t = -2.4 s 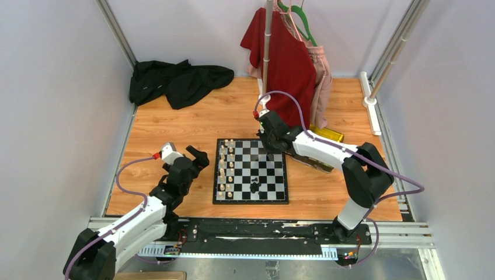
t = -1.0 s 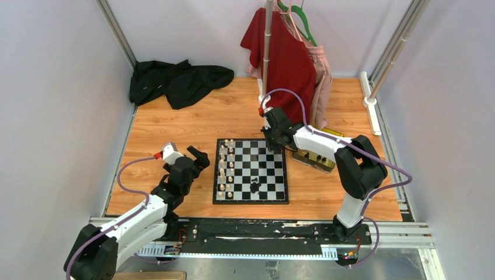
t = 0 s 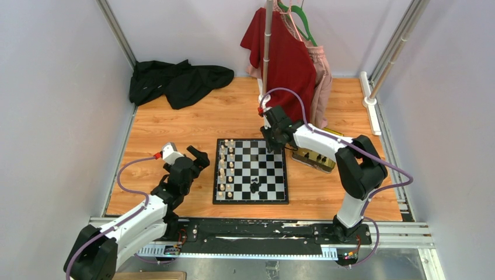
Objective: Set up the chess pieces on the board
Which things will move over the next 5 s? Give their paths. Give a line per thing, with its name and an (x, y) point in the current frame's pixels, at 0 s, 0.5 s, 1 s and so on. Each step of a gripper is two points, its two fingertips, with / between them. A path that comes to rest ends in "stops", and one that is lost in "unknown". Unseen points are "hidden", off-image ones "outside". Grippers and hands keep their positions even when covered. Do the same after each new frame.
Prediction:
robot's right gripper: (268, 148)/(271, 147) (267, 147)/(272, 145) (261, 177)/(265, 173) (260, 184)/(263, 181) (258, 186)/(262, 183) (258, 186)/(260, 183) (258, 185)/(259, 184) (261, 180)/(262, 179) (271, 160)/(271, 159) stops

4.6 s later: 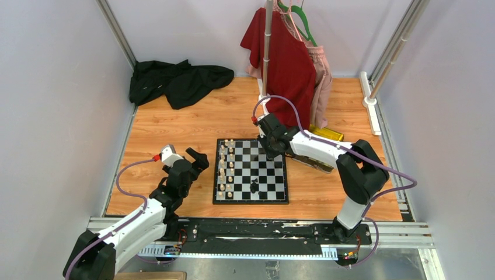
robot's right gripper: (268, 155)/(269, 155) (270, 156)/(270, 156) (269, 156)/(272, 154) (267, 157)/(272, 154) (262, 186)/(266, 181) (260, 193)/(264, 189) (258, 195)/(262, 191) (259, 194)/(260, 193) (265, 188)/(265, 187) (272, 171)/(273, 171) (270, 164)/(271, 164)

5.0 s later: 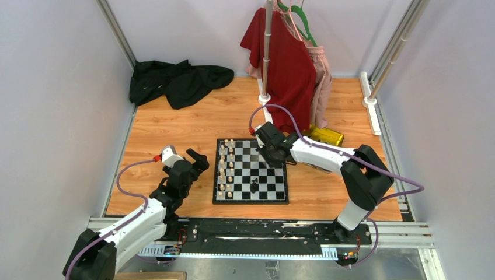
robot's right gripper: (270, 164)/(271, 164) (270, 164)/(270, 164) (268, 165)/(272, 162) (267, 160)/(271, 157) (258, 177)/(261, 174) (251, 190)/(254, 186) (251, 192)/(254, 188) (251, 192)/(254, 189) (251, 191)/(253, 188) (251, 190)/(252, 189) (254, 188)/(255, 187)

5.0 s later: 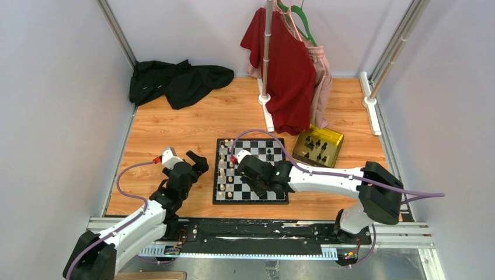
robot's right gripper: (254, 187)/(255, 187) (266, 177)/(266, 176) (270, 170)/(271, 170) (269, 170)/(270, 169) (268, 171)/(272, 168) (268, 172)/(272, 169) (256, 184)/(260, 180) (253, 187)/(256, 184) (251, 188)/(254, 184) stops

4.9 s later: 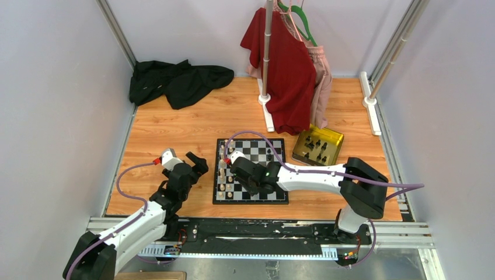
robot's right gripper: (249, 188)/(251, 185) (248, 186)/(251, 183) (249, 184)/(249, 184) (249, 184)/(249, 184) (250, 184)/(250, 183) (254, 178)/(254, 177) (268, 176)/(269, 176) stops

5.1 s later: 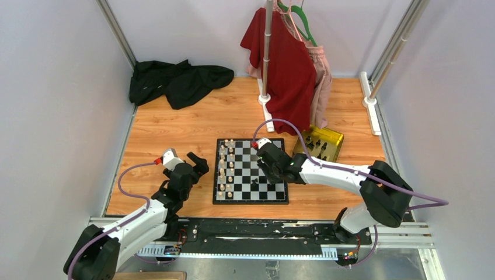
robot's right gripper: (268, 177)/(271, 175) (267, 179)/(272, 175) (258, 183)/(264, 178) (254, 183)/(259, 179) (253, 185)/(257, 181) (252, 183)/(253, 181) (252, 182)/(253, 182) (257, 182)/(257, 181) (267, 185)/(268, 185) (271, 185)/(271, 185) (272, 185)/(272, 185)

